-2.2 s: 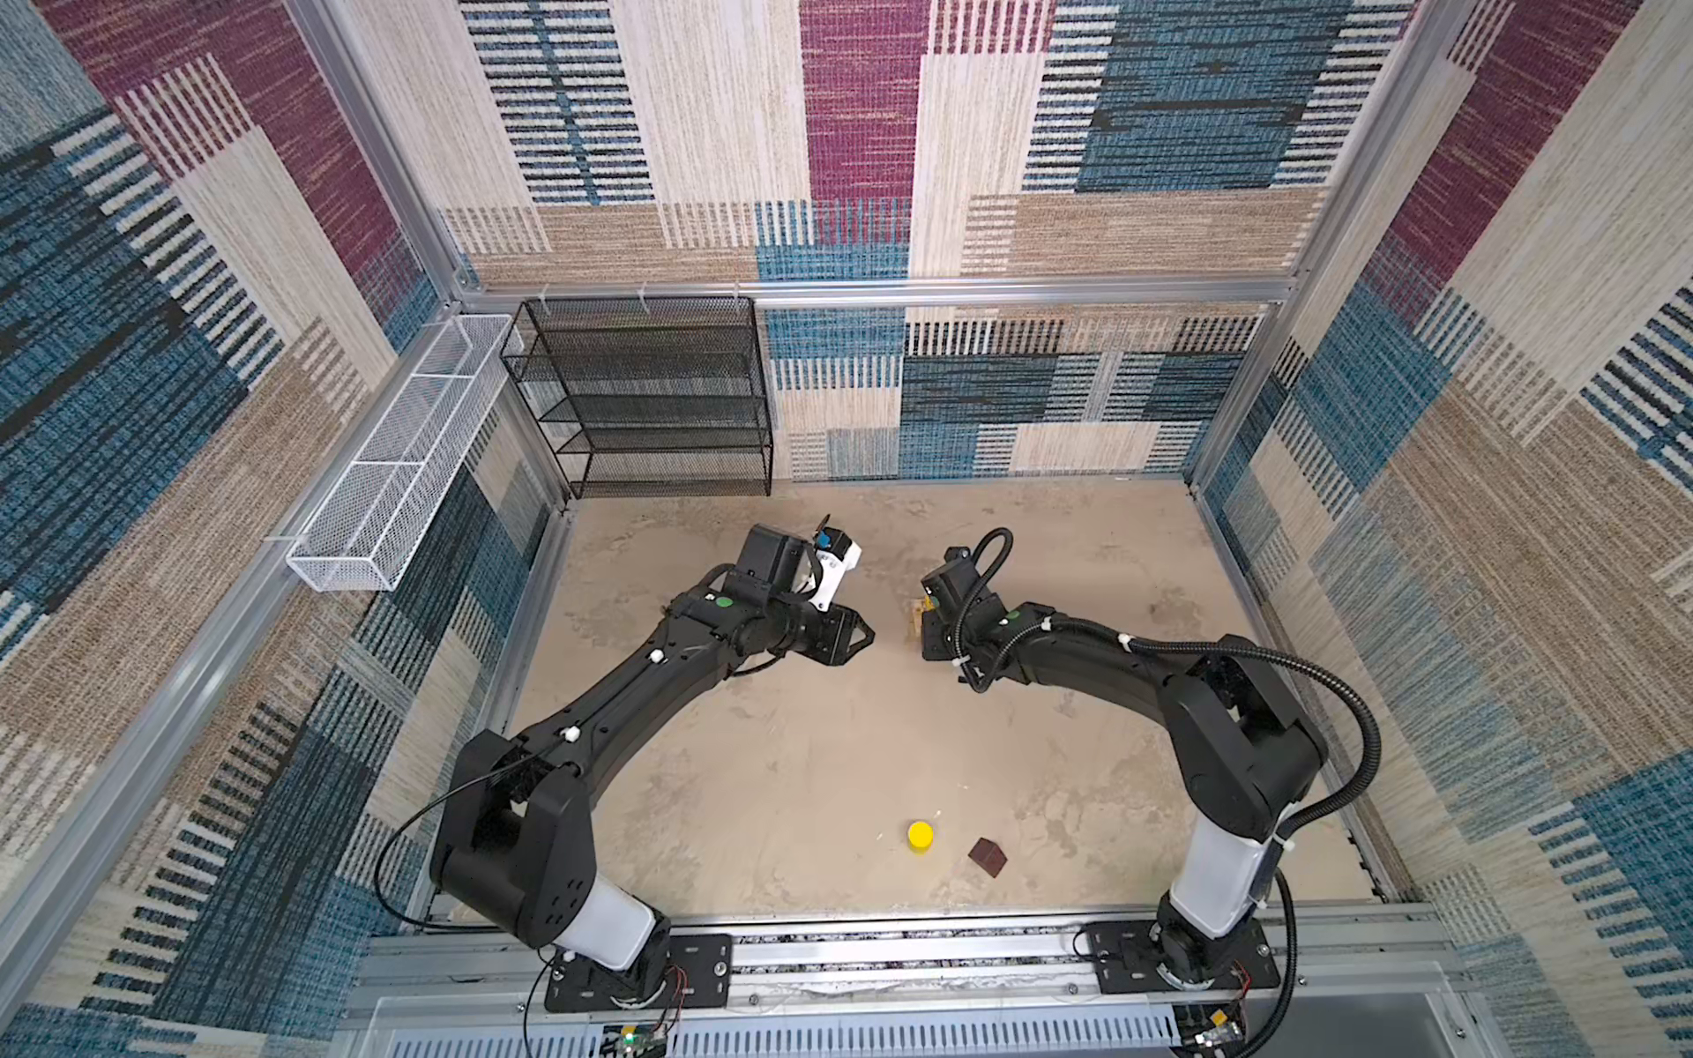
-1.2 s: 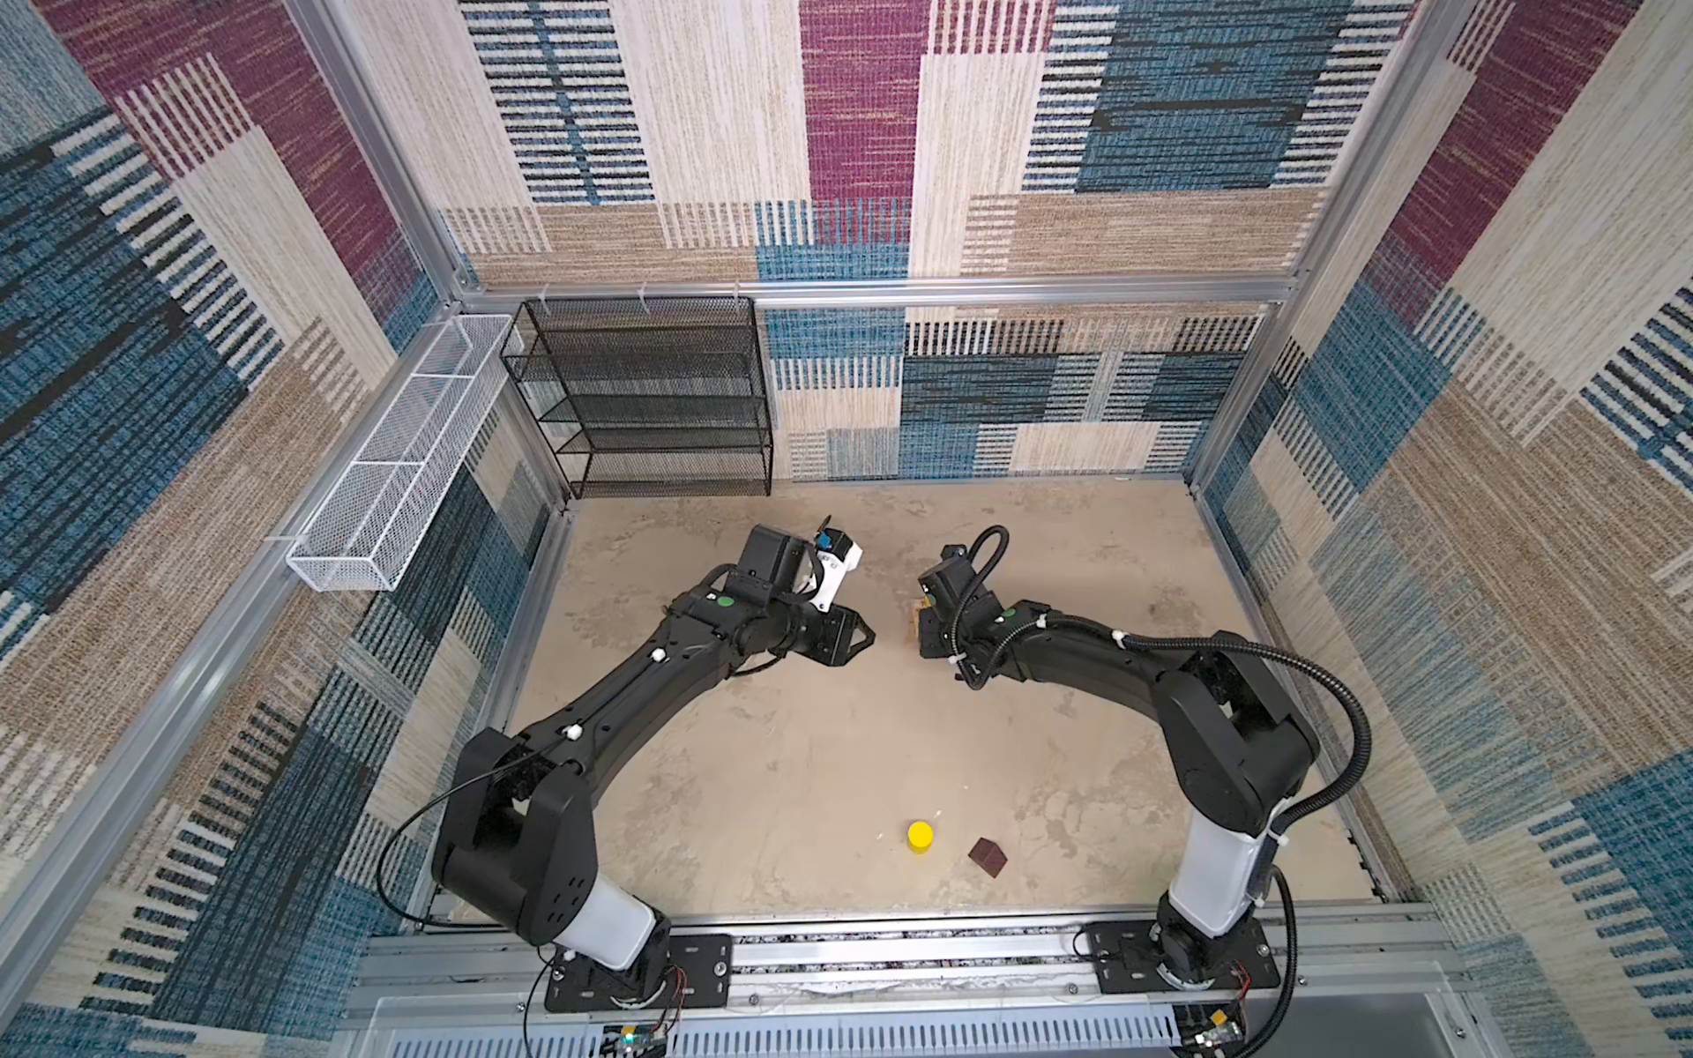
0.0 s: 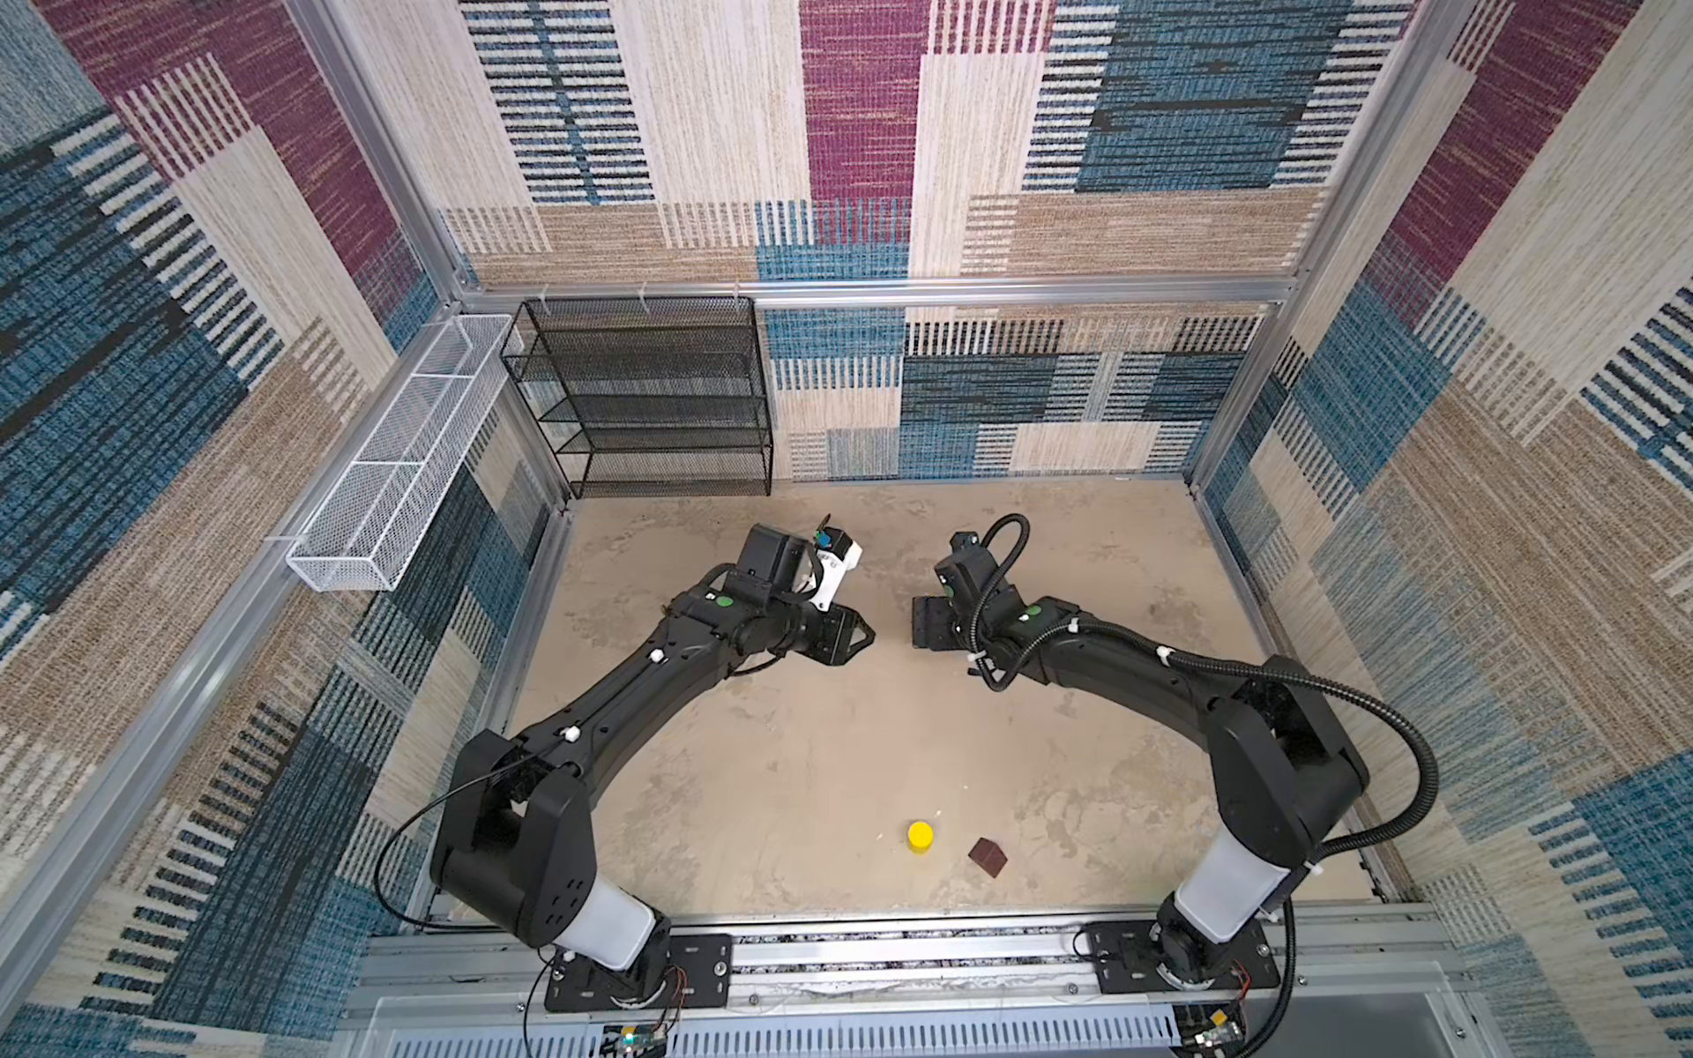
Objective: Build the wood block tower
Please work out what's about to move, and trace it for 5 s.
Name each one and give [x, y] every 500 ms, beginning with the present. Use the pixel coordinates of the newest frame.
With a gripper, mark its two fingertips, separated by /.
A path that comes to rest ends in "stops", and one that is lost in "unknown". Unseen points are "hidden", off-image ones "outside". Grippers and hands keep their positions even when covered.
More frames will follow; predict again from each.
robot's left gripper: [850, 630]/[873, 638] [849, 625]/[871, 634] [850, 623]/[871, 634] [862, 626]/[882, 646] [870, 653]/[883, 700] [862, 693]/[864, 749] [855, 733]/[851, 786] [848, 738]/[844, 795] [846, 736]/[838, 817] stops
robot's right gripper: [915, 616]/[971, 615] [928, 633]/[973, 630] [940, 669]/[975, 662] [938, 713]/[967, 696] [932, 756]/[959, 730] [930, 766]/[955, 734] [923, 775]/[943, 742] [904, 816]/[922, 783] [908, 842]/[935, 806] [897, 859]/[939, 803] [904, 860]/[939, 812]

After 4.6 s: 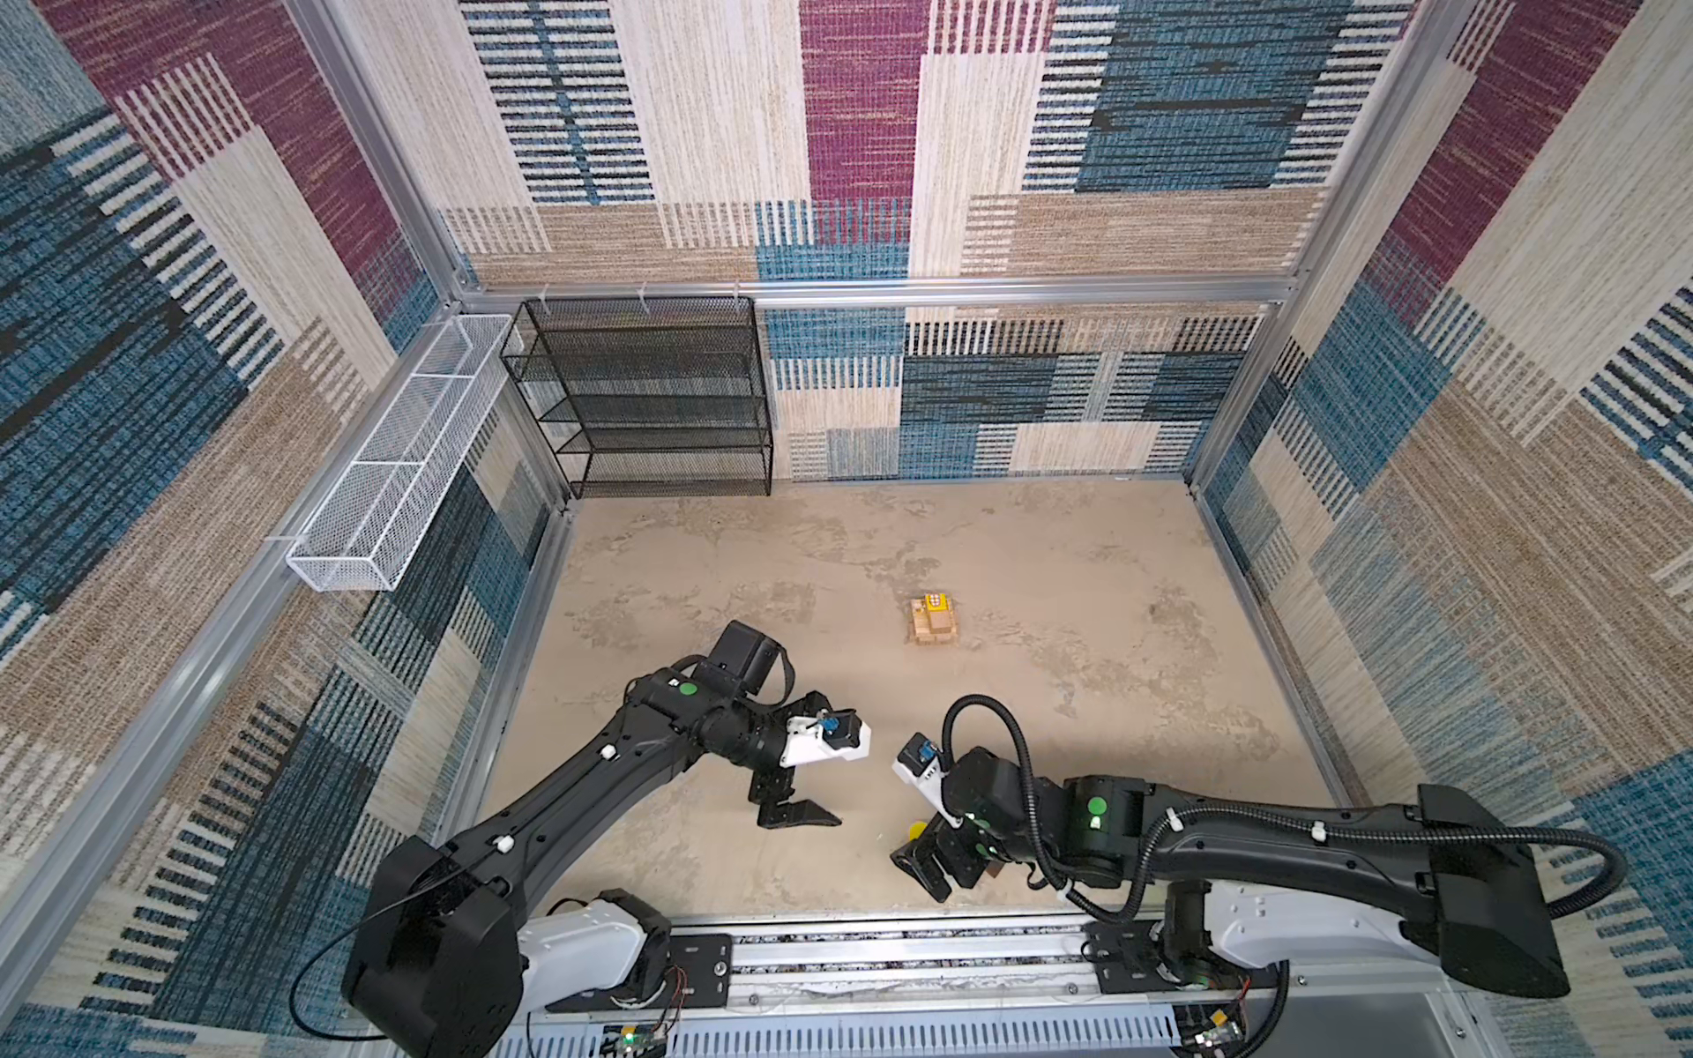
robot's left gripper: [846, 743]/[837, 822] [846, 748]/[837, 826] [847, 750]/[838, 827] [846, 751]/[838, 828] [845, 751]/[838, 827] [844, 752]/[837, 827] [843, 753]/[836, 829] [844, 754]/[836, 830] [848, 751]/[834, 831] [850, 737]/[836, 819] [855, 630]/[882, 703]
robot's right gripper: [895, 860]/[939, 801] [906, 858]/[937, 818] [905, 855]/[927, 827] [909, 849]/[930, 822] [913, 854]/[932, 830] [913, 852]/[930, 830] [910, 847]/[925, 829] [909, 846]/[923, 828] [914, 839]/[928, 823] [920, 812]/[936, 797] [938, 714]/[957, 705]

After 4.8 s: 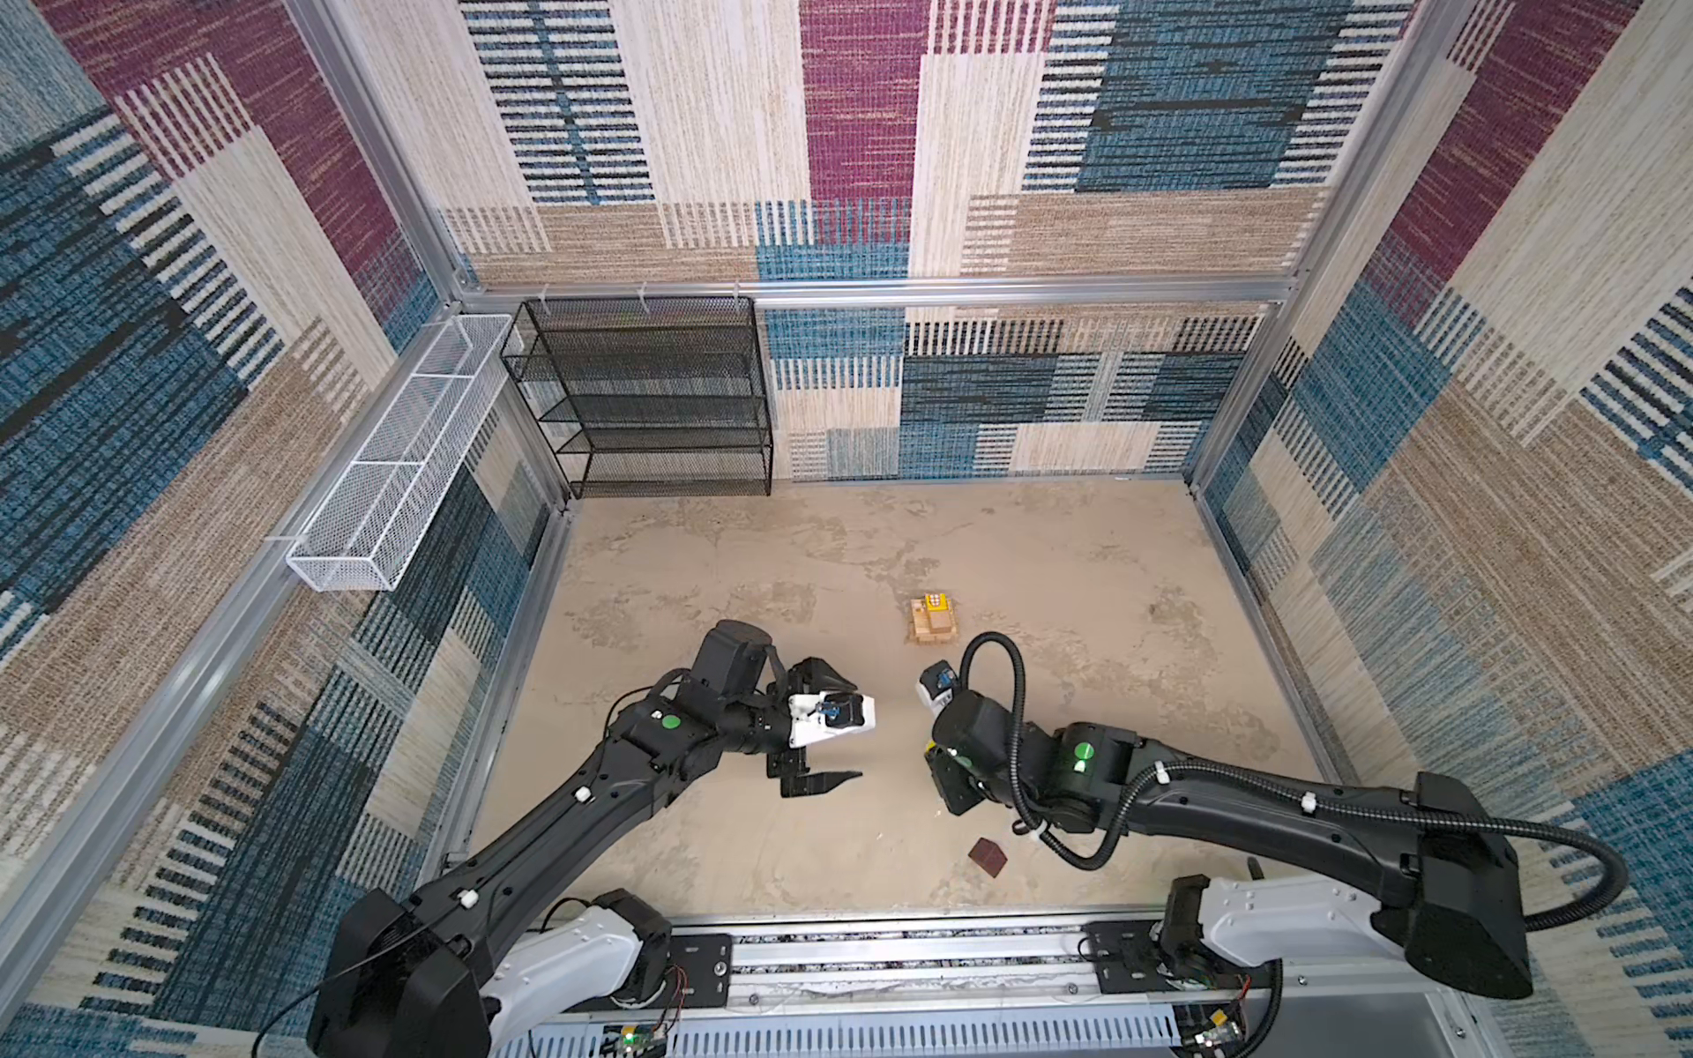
robot's left gripper: [853, 690]/[858, 772] [862, 566]/[908, 620] [859, 567]/[910, 609] [860, 574]/[913, 608] stops
robot's right gripper: [928, 759]/[947, 748] [953, 665]/[973, 657] [965, 630]/[985, 625] [949, 613]/[969, 608] [937, 601]/[956, 597] [935, 601]/[953, 597] [936, 603]/[954, 600] [930, 602]/[948, 598] [930, 601]/[948, 598] [931, 602]/[949, 598] [918, 602]/[963, 592]

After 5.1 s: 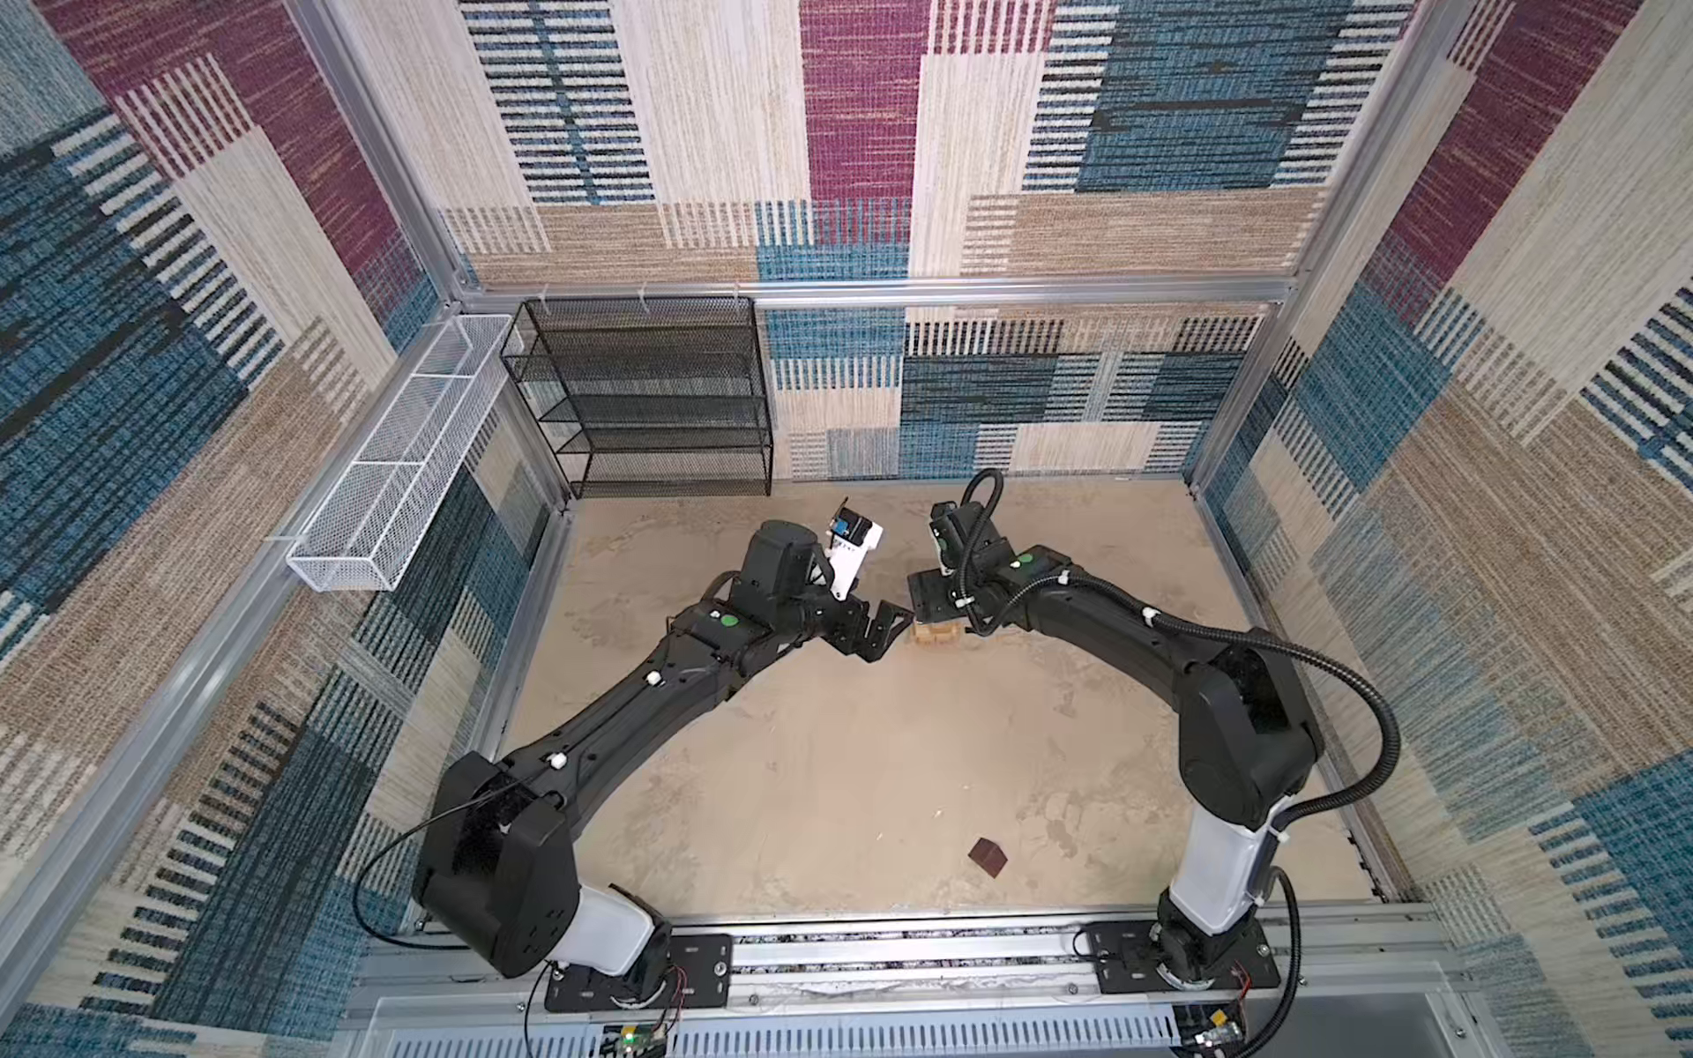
robot's left gripper: [857, 583]/[910, 617] [849, 568]/[904, 607] [869, 574]/[914, 623] [920, 623]/[939, 696] [959, 722]/[937, 810] [931, 749]/[901, 834] [914, 758]/[885, 839] [905, 764]/[875, 844] stops
robot's right gripper: [915, 596]/[966, 586] [950, 586]/[1010, 578] [988, 665]/[1041, 661] [981, 672]/[1034, 669] [982, 746]/[1033, 737] [971, 796]/[1017, 779] [980, 837]/[1015, 820] [978, 861]/[1011, 843] [974, 869]/[1006, 852] stops

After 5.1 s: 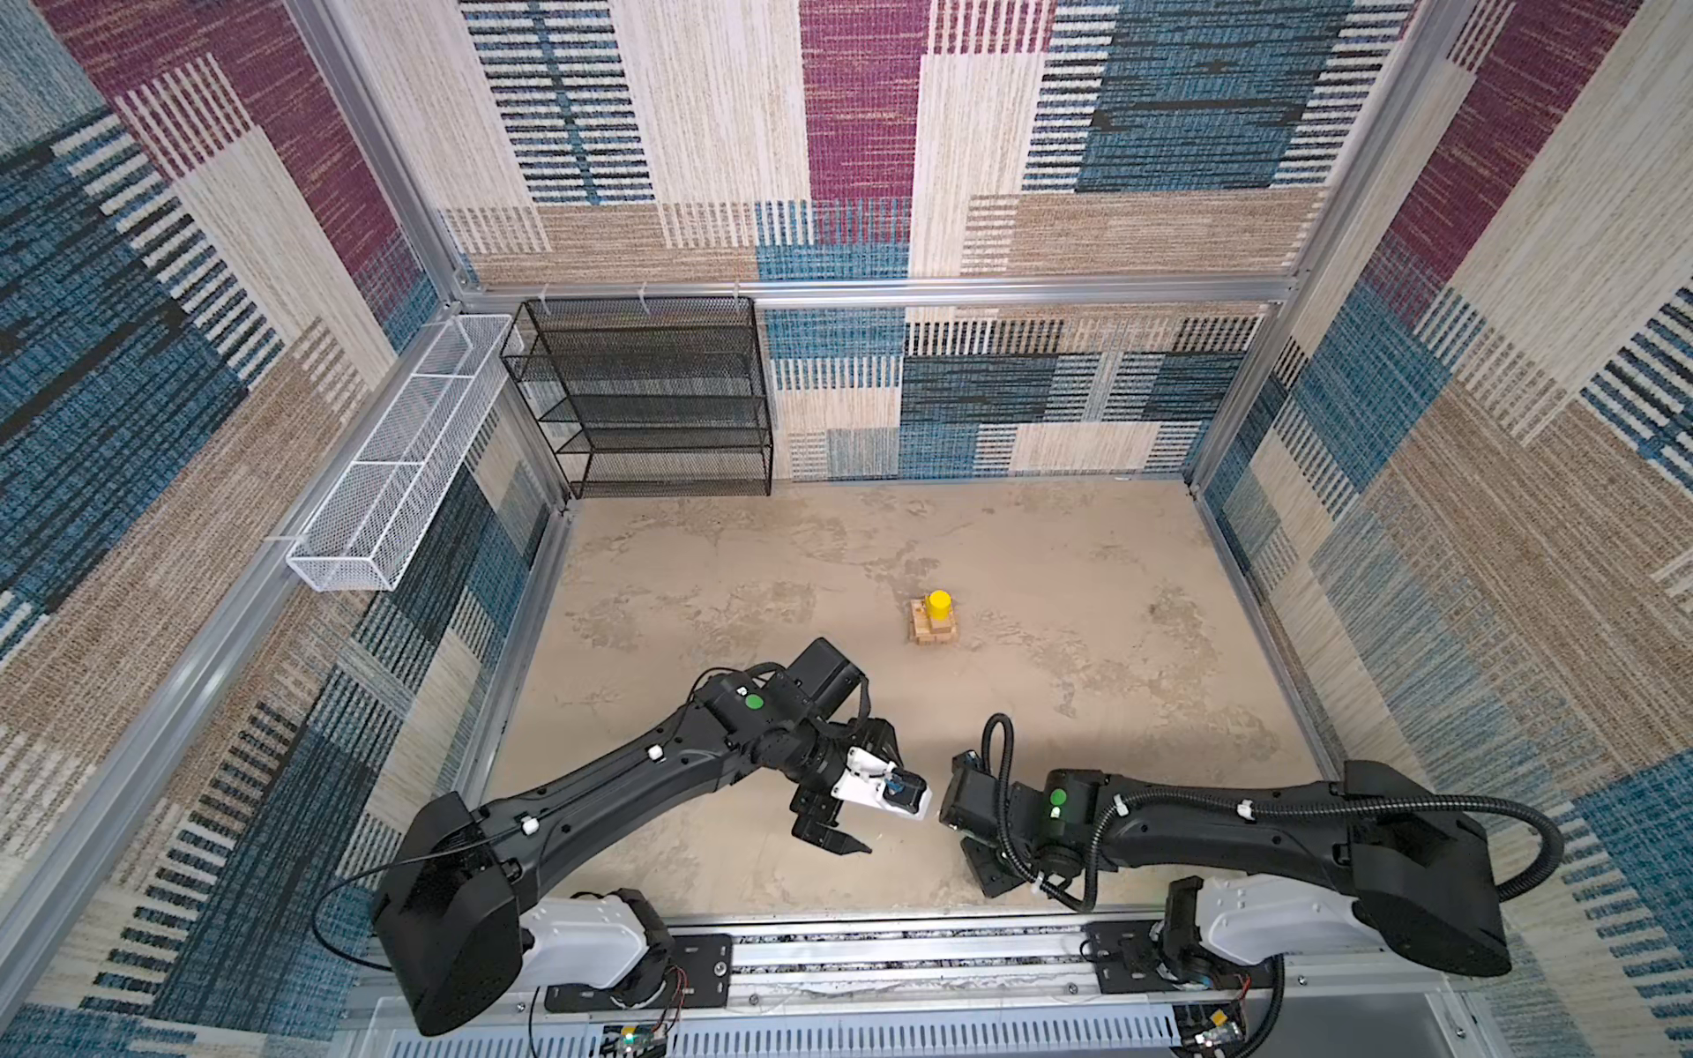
robot's left gripper: [898, 769]/[867, 848] [897, 770]/[866, 850] [897, 771]/[865, 850] [896, 773]/[862, 852] [892, 775]/[859, 854] [891, 777]/[858, 855] [891, 776]/[858, 854] [891, 773]/[858, 852] [891, 770]/[861, 848] [889, 764]/[862, 843] [891, 733]/[875, 813]
robot's right gripper: [976, 870]/[1001, 857] [967, 855]/[991, 846] [963, 829]/[987, 823] [959, 825]/[990, 818] [964, 835]/[991, 828] [963, 833]/[987, 827] [966, 828]/[984, 824] [969, 832]/[988, 828] [969, 821]/[989, 816] [972, 820]/[991, 816] [972, 784]/[992, 780]

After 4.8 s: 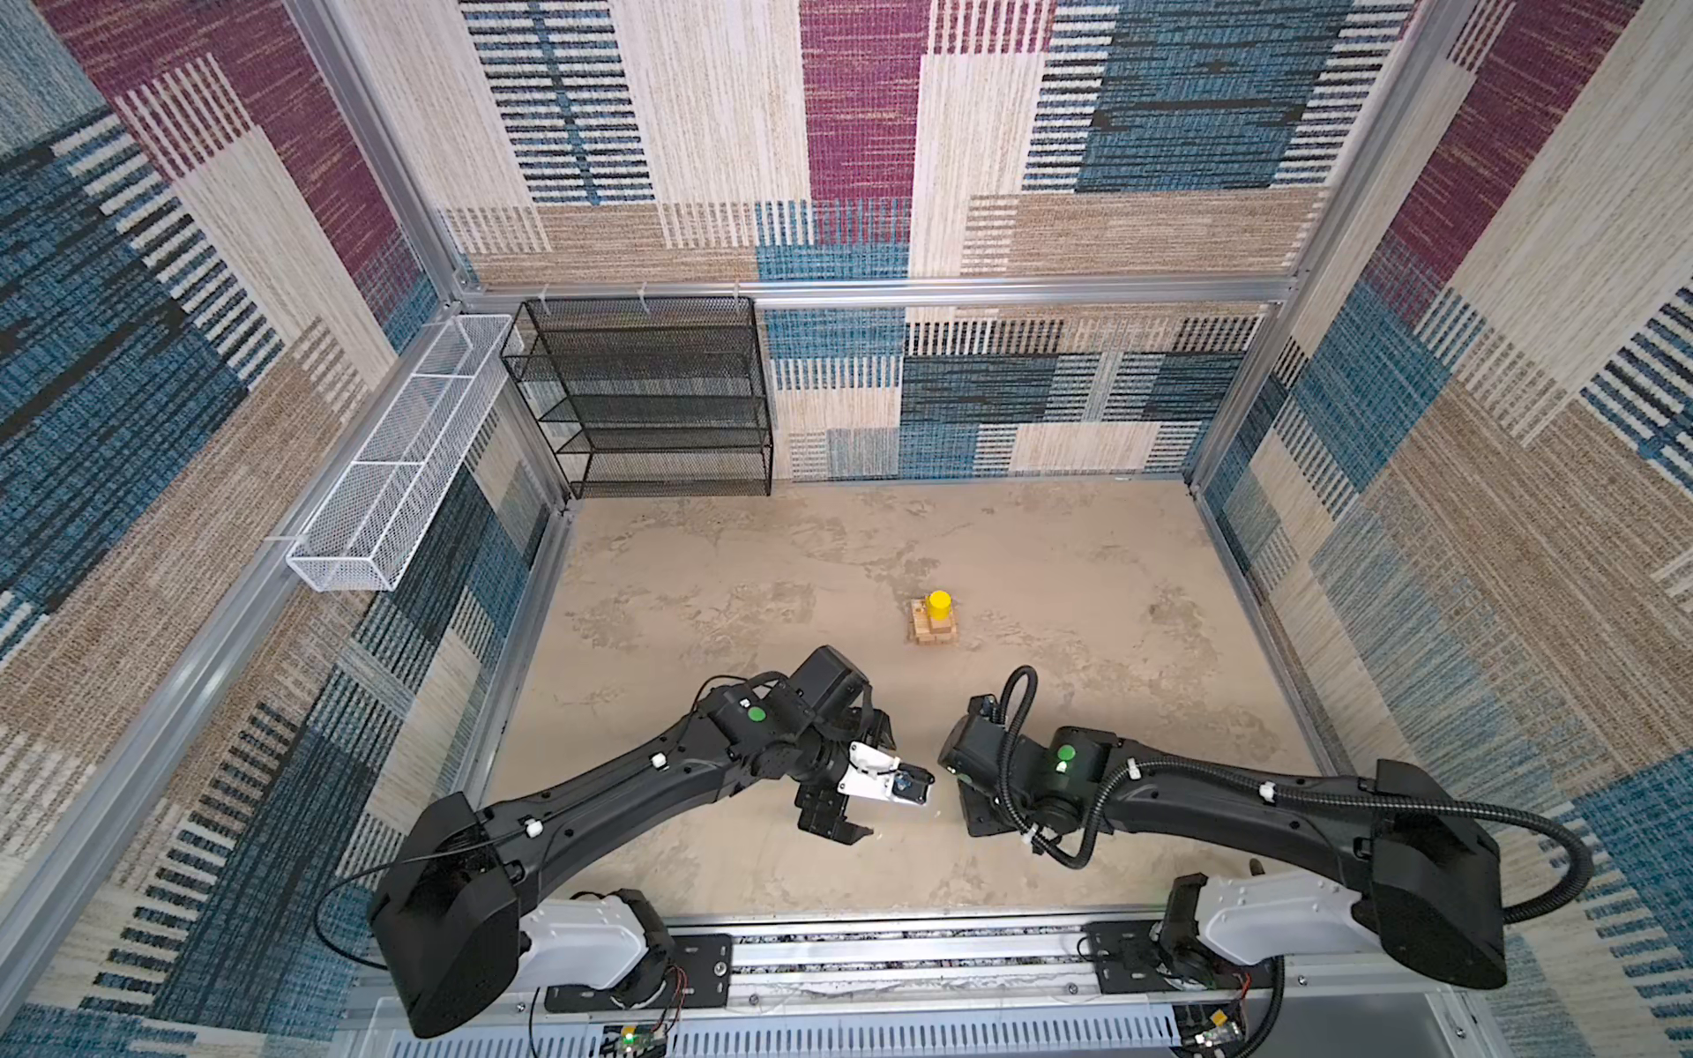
robot's left gripper: [890, 749]/[868, 829] [889, 704]/[885, 784] [869, 633]/[896, 704] [857, 614]/[898, 677] [833, 598]/[882, 653] stops
robot's right gripper: [972, 806]/[992, 802] [979, 757]/[1000, 754] [971, 655]/[991, 654] [952, 612]/[971, 610] [937, 588]/[955, 586] [929, 592]/[947, 590] [931, 593]/[949, 591] [933, 591]/[951, 589] stops

